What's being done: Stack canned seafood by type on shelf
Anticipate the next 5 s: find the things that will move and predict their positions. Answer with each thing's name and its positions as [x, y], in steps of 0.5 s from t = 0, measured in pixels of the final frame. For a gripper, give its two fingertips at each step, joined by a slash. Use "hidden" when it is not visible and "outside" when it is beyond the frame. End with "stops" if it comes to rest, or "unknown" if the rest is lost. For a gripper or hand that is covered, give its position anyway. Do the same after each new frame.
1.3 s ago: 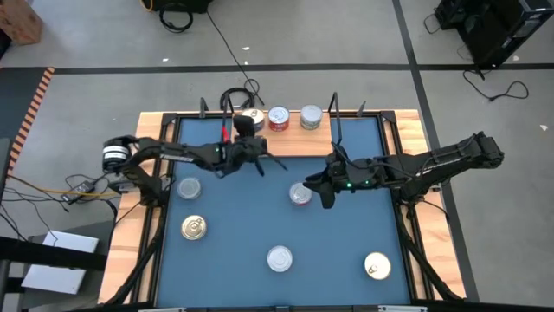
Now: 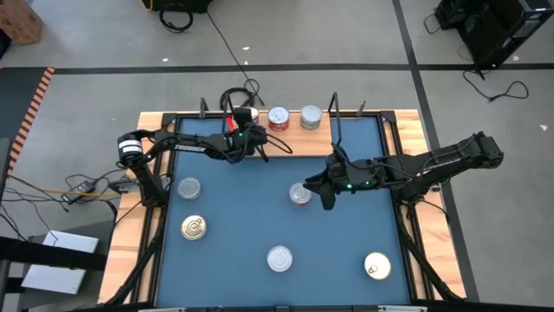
robot's left gripper: [248, 114]/[249, 126] [249, 116]/[250, 130] [249, 111]/[251, 125] [259, 124]/[261, 131] [274, 157]/[274, 157] [264, 188]/[264, 188] [261, 212]/[261, 212] [254, 215]/[254, 215] stops
robot's right gripper: [303, 186]/[305, 181] [303, 187]/[305, 182] [304, 192]/[306, 187] [302, 192]/[304, 186] [298, 191]/[298, 190] [292, 200]/[292, 200] [292, 209]/[292, 205] [292, 210]/[292, 203] [288, 219]/[289, 212] [284, 243]/[285, 236] [284, 249]/[284, 245]

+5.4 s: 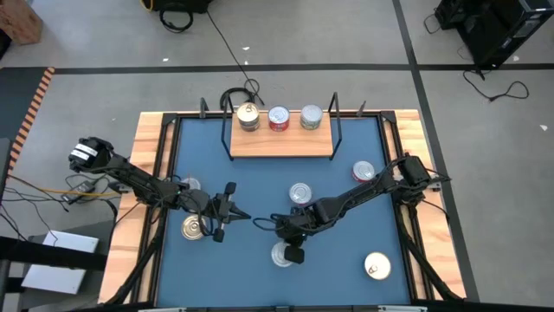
silver can: [283, 254] [287, 242] [291, 230] [290, 228] [293, 225] stops
robot's right gripper: [285, 242]/[285, 241] [293, 219]/[293, 218] [295, 236]/[295, 227] [300, 240]/[298, 234] [298, 237]/[298, 237] [294, 240]/[294, 240] [300, 238]/[298, 233] [298, 236]/[298, 235] [289, 237]/[289, 236] [301, 233]/[299, 228] [301, 232]/[300, 229]

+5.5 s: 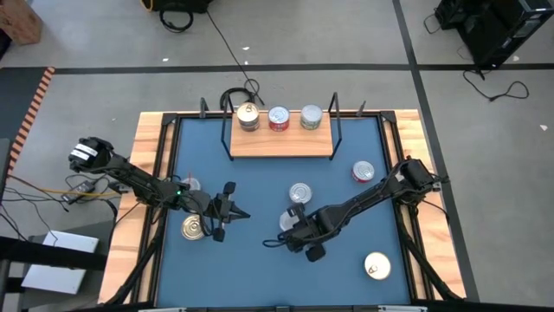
silver can: [291, 222] [291, 223] [290, 222] [290, 220] [289, 219] [288, 220] [287, 220] [284, 220] [278, 218] [277, 217] [278, 212]
robot's left gripper: [250, 217]/[250, 217] [250, 217]/[250, 217] [250, 217]/[249, 217] [250, 216]/[250, 217] [250, 216]/[250, 217] [250, 216]/[250, 216] [254, 212]/[254, 213] [264, 210]/[264, 211] stops
robot's right gripper: [297, 234]/[297, 234] [294, 236]/[294, 234] [300, 233]/[298, 229] [297, 231]/[297, 230] [289, 233]/[289, 233] [294, 231]/[293, 223] [307, 224]/[305, 216] [294, 229]/[294, 229] [286, 228]/[286, 227] [280, 228]/[280, 227] [274, 221]/[274, 220]

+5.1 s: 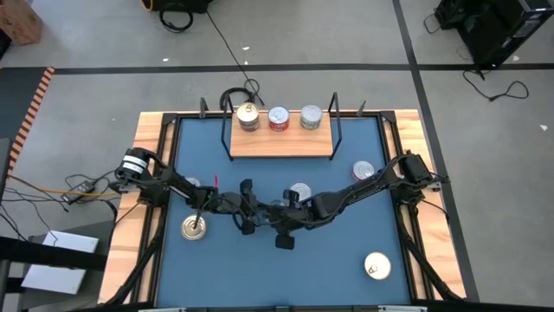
silver can: [278, 211] [280, 206] [281, 201] [282, 198] hidden [274, 207] [270, 203] [285, 169] [304, 144] [309, 139] [311, 139]
robot's left gripper: [269, 208]/[269, 208] [269, 210]/[269, 210] [268, 207]/[268, 207] [258, 201]/[258, 201] stops
robot's right gripper: [273, 219]/[274, 218] [270, 212]/[270, 211] [268, 212]/[268, 207] [281, 207]/[277, 195] [276, 206]/[267, 193] [279, 209]/[269, 197] [277, 211]/[272, 204] [288, 171]/[286, 164] [307, 148]/[307, 141] [310, 144]/[311, 136] [310, 148]/[311, 138]

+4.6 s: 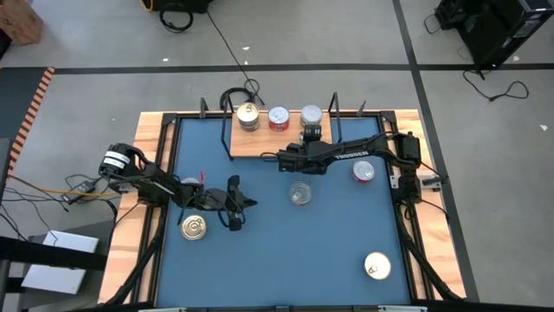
robot's left gripper: [257, 203]/[257, 204] [257, 204]/[257, 205] [257, 204]/[257, 205] [257, 205]/[257, 205] [258, 209]/[258, 209] [259, 211]/[259, 211] stops
robot's right gripper: [310, 144]/[311, 136] [310, 150]/[311, 139] [307, 151]/[309, 137] [299, 161]/[300, 155] [283, 188]/[283, 188] [318, 199]/[318, 198] [345, 178]/[349, 175] [350, 176]/[355, 172] [354, 177]/[354, 176] [344, 190]/[344, 190] [329, 211]/[329, 211]

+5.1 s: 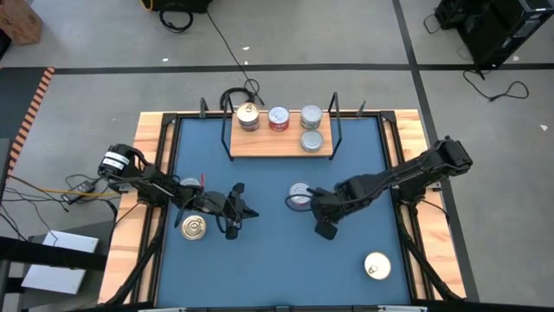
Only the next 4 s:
red-labelled can: hidden [312, 229] [307, 240] [305, 242] [306, 238] [305, 234] stops
robot's right gripper: [326, 217]/[326, 217] [313, 229]/[313, 229] [306, 239]/[306, 239] [306, 242]/[306, 242] [306, 237]/[306, 237] [306, 225]/[307, 221] [302, 233]/[305, 218] [303, 242]/[307, 223] [306, 236]/[309, 224]

